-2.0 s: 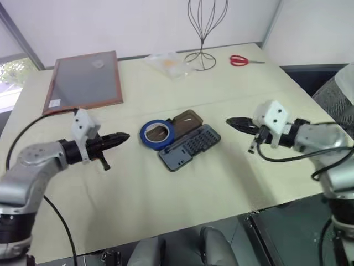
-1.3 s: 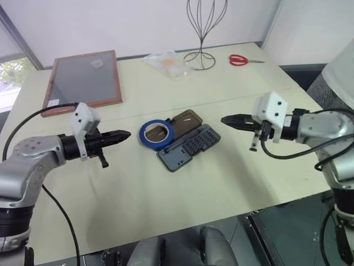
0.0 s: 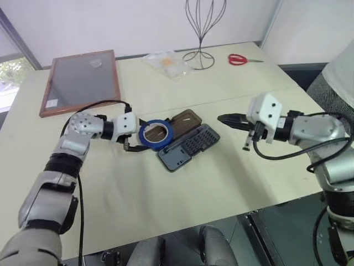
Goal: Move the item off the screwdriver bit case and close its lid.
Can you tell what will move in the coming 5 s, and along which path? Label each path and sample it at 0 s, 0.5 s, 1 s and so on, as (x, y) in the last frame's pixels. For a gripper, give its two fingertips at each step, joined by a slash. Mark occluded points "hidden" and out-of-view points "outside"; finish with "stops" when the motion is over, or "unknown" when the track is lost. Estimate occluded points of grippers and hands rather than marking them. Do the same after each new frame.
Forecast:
blue tape roll: (157, 134) (157, 134) (115, 138) (62, 143) (19, 155) (27, 161) (25, 162) (23, 163) (20, 165) (15, 170) (15, 170)
screwdriver bit case with translucent lid: (183, 140) (183, 140) (183, 140) (183, 140) (183, 140) (183, 140) (182, 139) (181, 139) (179, 139) (175, 139) (175, 139)
left gripper: (149, 124)/(150, 147) (152, 132)/(150, 150) (116, 140)/(117, 150) (72, 147)/(75, 154) (36, 160)/(41, 164) (25, 151)/(50, 165) (72, 146)/(89, 155) (126, 145)/(131, 149) (150, 146)/(150, 147) (151, 147)/(151, 149) (147, 148)/(147, 149)
right gripper: (217, 117)/(217, 119) (217, 117)/(217, 119) (212, 119)/(212, 121) (206, 121)/(206, 123) (201, 123)/(201, 125) (200, 123)/(200, 125) (202, 114)/(202, 116) (205, 103)/(205, 105) (200, 97)/(197, 105) (186, 98)/(181, 108) (181, 109)/(183, 118)

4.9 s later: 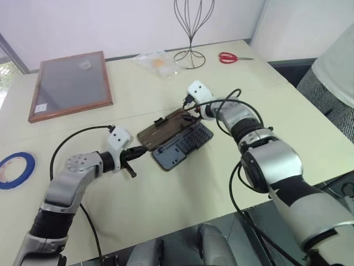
blue tape roll: (15, 170) (15, 170) (17, 168) (19, 166) (19, 166) (22, 164) stops
screwdriver bit case with translucent lid: (175, 139) (175, 139) (178, 139) (180, 148) (181, 160) (185, 161) (190, 172) (196, 165) stops
left gripper: (148, 148)/(148, 150) (143, 146)/(143, 148) (139, 143)/(139, 145) (139, 140)/(139, 141) (141, 140)/(141, 141) (141, 140)/(141, 141) (142, 139)/(142, 141) (143, 140)/(143, 142) (145, 142)/(145, 143) (149, 144)/(149, 146) (153, 146)/(153, 148)
right gripper: (181, 109)/(181, 116) (183, 112)/(187, 122) (187, 115)/(189, 120) (192, 123)/(193, 126) (195, 132)/(196, 135) (200, 135)/(201, 138) (207, 144)/(208, 147) (214, 137)/(215, 145) (214, 128)/(213, 142) (210, 115)/(203, 133) (206, 103)/(193, 124)

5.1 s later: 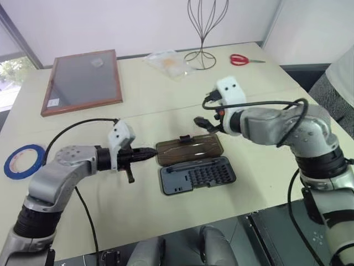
screwdriver bit case with translucent lid: (195, 164) (194, 164) (194, 164) (194, 164) (192, 164) (188, 162) (186, 158) (184, 157) (183, 157) (184, 159) (188, 161)
left gripper: (158, 151)/(158, 152) (165, 160)/(165, 162) (172, 169)/(172, 171) (178, 176)/(178, 178) (175, 174)/(175, 176) (165, 168)/(165, 170) (154, 136)/(154, 137) (137, 118)/(137, 119) (146, 131)/(146, 133) (155, 141)/(155, 143) (165, 150)/(165, 151)
right gripper: (207, 98)/(194, 119) (203, 105)/(193, 126) (199, 113)/(191, 133) (196, 120)/(190, 139) (196, 123)/(189, 139) (196, 132)/(195, 140) (198, 135)/(200, 141) (189, 126)/(190, 130) (192, 124)/(193, 134) (202, 123)/(204, 146) (230, 116)/(225, 145)

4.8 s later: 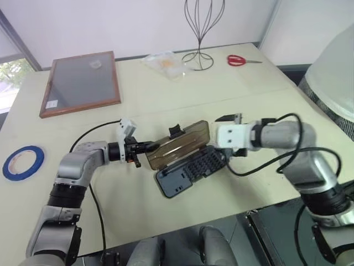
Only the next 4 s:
screwdriver bit case with translucent lid: (185, 159) (191, 165) (192, 171) (192, 171) (192, 171) (192, 171) (192, 169) stops
left gripper: (160, 145)/(160, 146) (172, 157)/(172, 159) (175, 167)/(174, 170) (179, 144)/(179, 145) (184, 147)/(184, 149) (188, 150)/(188, 152) (187, 154)/(186, 156) (185, 154)/(184, 155) (176, 136)/(176, 138)
right gripper: (215, 120)/(215, 149) (253, 110)/(239, 140) (254, 117)/(241, 146) (230, 131)/(221, 156) (212, 156)/(207, 170) (193, 181)/(193, 183) (194, 180)/(194, 182) (191, 177)/(191, 180) (207, 179)/(207, 181)

